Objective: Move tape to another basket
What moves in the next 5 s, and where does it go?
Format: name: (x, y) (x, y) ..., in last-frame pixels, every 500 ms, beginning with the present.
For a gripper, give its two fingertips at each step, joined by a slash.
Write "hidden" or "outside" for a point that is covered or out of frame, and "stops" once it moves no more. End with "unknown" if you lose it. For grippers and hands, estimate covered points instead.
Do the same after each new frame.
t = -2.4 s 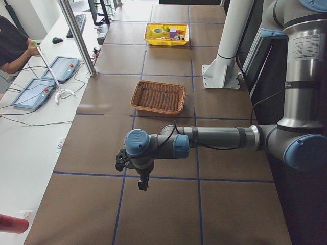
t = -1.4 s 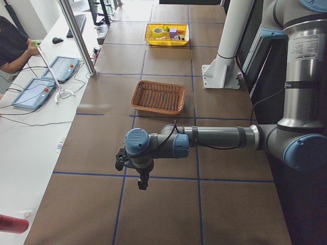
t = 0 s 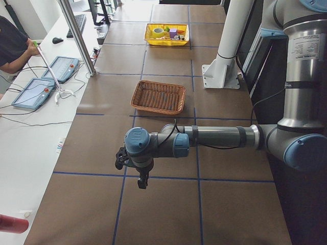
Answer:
yellow tape roll: (158, 33) (158, 33) (158, 33) (158, 33) (158, 33) (158, 33) (159, 32) (159, 32) (157, 27) (154, 27) (153, 28)
robot's left gripper: (146, 184)/(150, 165) (146, 185)/(150, 166) (146, 184)/(150, 165) (146, 184)/(150, 165) (146, 184)/(150, 165) (146, 184)/(150, 165) (146, 184)/(150, 165) (146, 184)/(150, 165) (146, 183)/(150, 164) (142, 175)/(147, 156) (139, 151)/(141, 134)
robot's right gripper: (162, 4)/(160, 0) (159, 12)/(158, 8) (158, 23)/(157, 19) (158, 29)/(157, 24) (160, 31)/(159, 27) (160, 33)/(159, 28) (160, 33)/(159, 30) (160, 31)/(159, 30) (158, 25)/(158, 24) (154, 26)/(154, 26) (155, 31)/(156, 31)

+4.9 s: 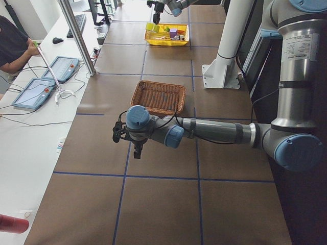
yellow tape roll: (152, 28) (159, 32) (165, 36) (171, 37) (176, 35) (181, 34) (185, 34) (188, 36) stops
robot's left gripper: (139, 154)/(142, 137) (143, 127)/(143, 111) (148, 103)/(146, 88) (155, 83)/(150, 68) (166, 61)/(159, 48) (176, 42)/(168, 31) (180, 40)/(172, 30) (183, 39)/(174, 29) (186, 38)/(177, 29) (187, 36)/(178, 26) (186, 35)/(177, 27)
robot's right gripper: (155, 29)/(155, 30) (158, 36)/(159, 37) (165, 39)/(166, 40) (175, 42)/(175, 43) (181, 40)/(182, 42) (184, 38)/(184, 40) (187, 38)/(188, 40) (191, 40)/(192, 42) stops

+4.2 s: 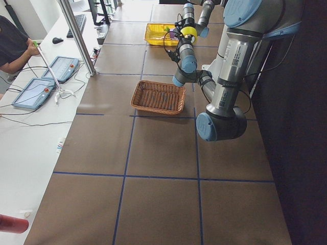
yellow tape roll: (189, 36) (189, 36) (189, 36) (189, 36) (189, 36) (189, 36) hidden hidden (165, 62) (164, 69) (163, 81)
robot's left gripper: (186, 37)/(177, 28) (186, 35)/(178, 26) (186, 35)/(178, 27) (185, 34)/(180, 28) (185, 33)/(182, 30) (184, 32)/(183, 30) (182, 32)/(180, 30) (171, 40)/(169, 38) (165, 52)/(163, 49) (161, 65)/(161, 63) (164, 82)/(163, 80)
robot's right gripper: (191, 41)/(191, 43) (191, 41)/(192, 43) (191, 41)/(192, 43) (191, 41)/(192, 43) (190, 40)/(192, 44) (189, 35)/(193, 45) (188, 34)/(191, 44) (172, 30)/(175, 40) (156, 30)/(157, 34) (146, 29)/(146, 27) (149, 29)/(148, 24)

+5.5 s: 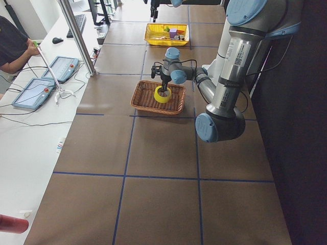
yellow tape roll: (162, 94) (160, 97) (158, 99) stops
robot's left gripper: (163, 92)/(163, 90) (160, 96)/(160, 93) (158, 96)/(160, 87) (153, 95)/(156, 86) (146, 110)/(151, 99) (143, 144)/(147, 128) (141, 163)/(146, 145) (141, 175)/(145, 156) (145, 186)/(148, 166) stops
robot's right gripper: (155, 23)/(153, 19) (156, 21)/(154, 17) (156, 19)/(154, 15) (160, 11)/(157, 7) (168, 4)/(166, 0) (171, 5)/(170, 2) (172, 5)/(171, 2) (171, 3)/(171, 1) stops

